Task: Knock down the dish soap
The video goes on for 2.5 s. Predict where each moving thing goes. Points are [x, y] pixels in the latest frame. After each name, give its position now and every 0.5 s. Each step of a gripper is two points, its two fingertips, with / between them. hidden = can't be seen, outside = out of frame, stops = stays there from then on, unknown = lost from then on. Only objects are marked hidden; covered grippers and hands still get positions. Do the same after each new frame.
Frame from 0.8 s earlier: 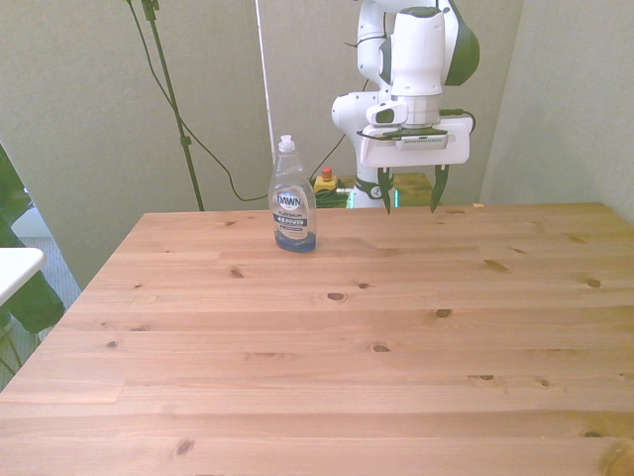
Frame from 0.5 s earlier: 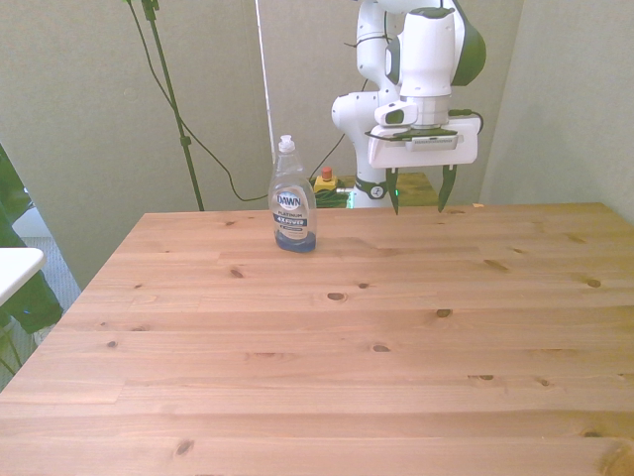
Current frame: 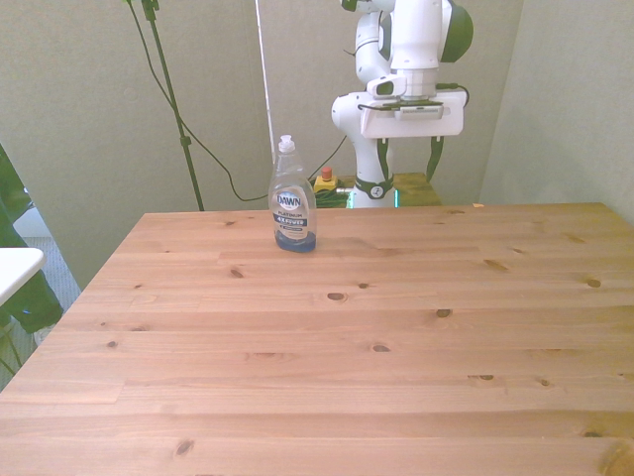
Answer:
clear Dawn dish soap bottle: [292, 200] [292, 200] [292, 200] [288, 202] [283, 219] [274, 279]
robot gripper: [387, 183]/[428, 182] [343, 164]/[372, 165] [309, 158]/[322, 159] [285, 178]/[291, 178] [257, 204]/[262, 205] [239, 229]/[243, 229]

